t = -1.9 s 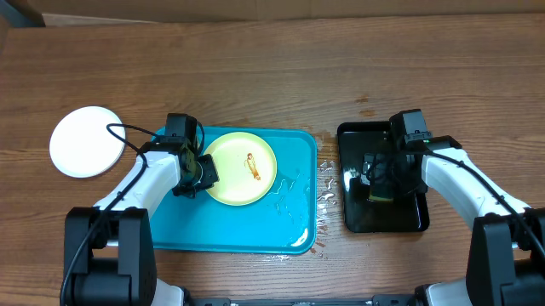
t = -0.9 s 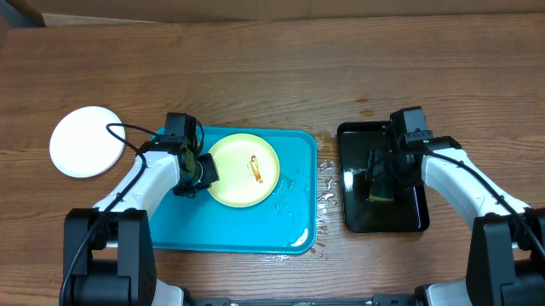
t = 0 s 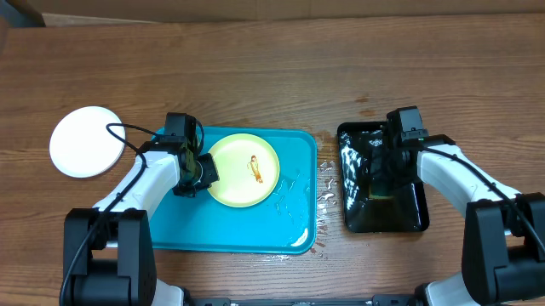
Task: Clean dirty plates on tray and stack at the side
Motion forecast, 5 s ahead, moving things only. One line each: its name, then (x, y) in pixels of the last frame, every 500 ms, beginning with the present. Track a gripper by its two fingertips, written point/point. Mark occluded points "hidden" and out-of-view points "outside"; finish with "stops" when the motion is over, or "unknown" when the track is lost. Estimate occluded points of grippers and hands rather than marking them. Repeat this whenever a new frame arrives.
green and yellow sponge: (381, 181) (380, 183) (381, 186) (380, 184) (383, 184) (384, 183) (385, 185) (386, 180) (386, 181) (379, 167) (351, 149)
robot's right gripper: (368, 173)/(389, 175) (366, 182)/(394, 186) (377, 191)/(380, 191) (366, 182)/(394, 186) (375, 195)/(390, 197) (371, 177)/(397, 180) (383, 181)/(383, 181) (380, 177)/(382, 177) (383, 180)/(384, 180) (382, 181)/(382, 181) (342, 144)/(342, 144)

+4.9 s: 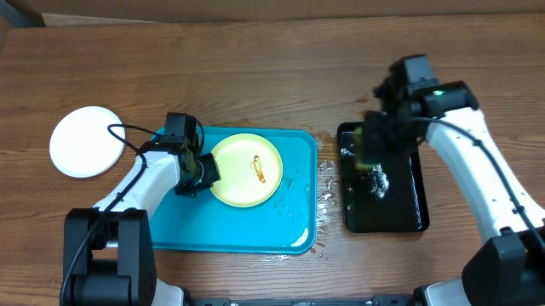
green and yellow sponge: (369, 147) (282, 157) (268, 166) (269, 170) (270, 172) (268, 173) (265, 176) (262, 178) (257, 176) (260, 164) (262, 156)
robot's right gripper: (362, 146)/(362, 146) (279, 154)/(279, 154) (273, 166)/(274, 165) (273, 167)/(277, 166) (274, 171)/(292, 166) (267, 180)/(284, 173) (279, 182)/(279, 182) (269, 183)/(269, 183) (258, 180)/(258, 180) (275, 162)/(275, 162) (268, 163)/(268, 163)

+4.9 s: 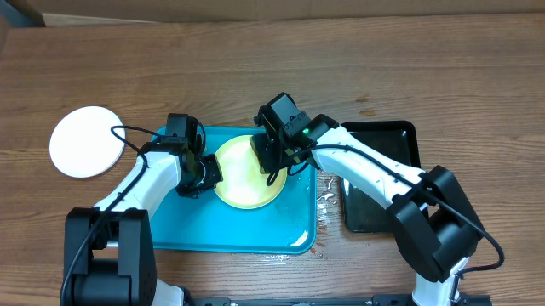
green and yellow sponge: (264, 154) (256, 165) (249, 177) (300, 175) (351, 173) (371, 170) (372, 168) (375, 169) (372, 166) stops
robot's right gripper: (267, 162)/(268, 162) (269, 172)/(269, 172) (250, 188)/(250, 188) (291, 154)/(291, 154) (365, 173)/(365, 173) (367, 179)/(383, 177) (368, 175)/(385, 174) (361, 159)/(387, 157) (367, 158)/(370, 158) (363, 171)/(388, 169) (361, 182)/(396, 178)

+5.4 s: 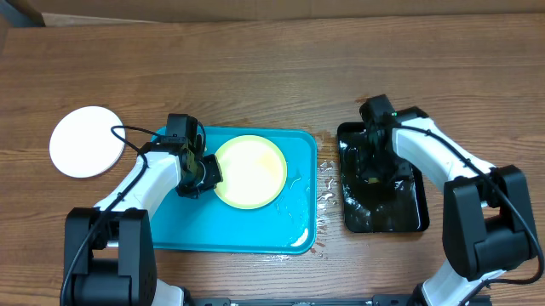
yellow plate: (250, 172) (248, 174) (246, 175) (255, 170) (266, 160) (275, 146) (231, 127) (125, 126) (71, 142) (79, 141) (86, 142)
robot's left gripper: (213, 183)/(214, 183) (208, 185)/(217, 182) (209, 185)/(209, 185) (217, 164)/(217, 164) (245, 156)/(245, 156) (247, 148)/(247, 148) (210, 127)/(211, 127) (69, 158)/(69, 158) (47, 174)/(47, 173) (47, 175)/(59, 147) (128, 131)/(149, 107)
robot's right gripper: (366, 181)/(394, 179) (360, 163)/(399, 161) (360, 170)/(399, 169) stops

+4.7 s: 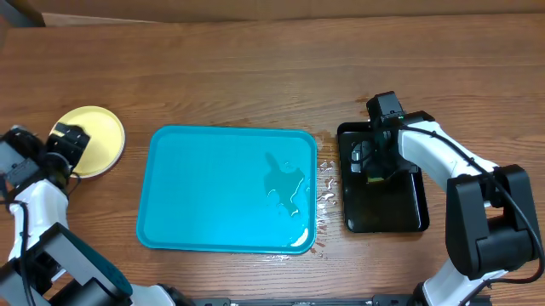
robot's left gripper: (65, 159)/(81, 128) (149, 126)/(173, 104) stops
robot's right gripper: (360, 170)/(399, 168) (360, 170)/(399, 168) (360, 170)/(399, 168) (367, 143)/(410, 143) (395, 127)/(446, 128) (476, 160)/(542, 160) (436, 163)/(493, 154) (404, 169)/(451, 160) (386, 180)/(432, 170) stops

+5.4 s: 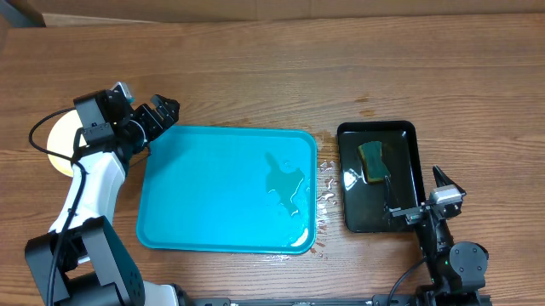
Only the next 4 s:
robot's left gripper: (153, 126)/(177, 104) (153, 126)/(178, 104) (155, 102)/(192, 90) (155, 155)/(201, 157) (151, 166)/(199, 174) (147, 166)/(193, 169) (155, 176)/(199, 174) (159, 178)/(204, 181) (159, 178)/(205, 181)

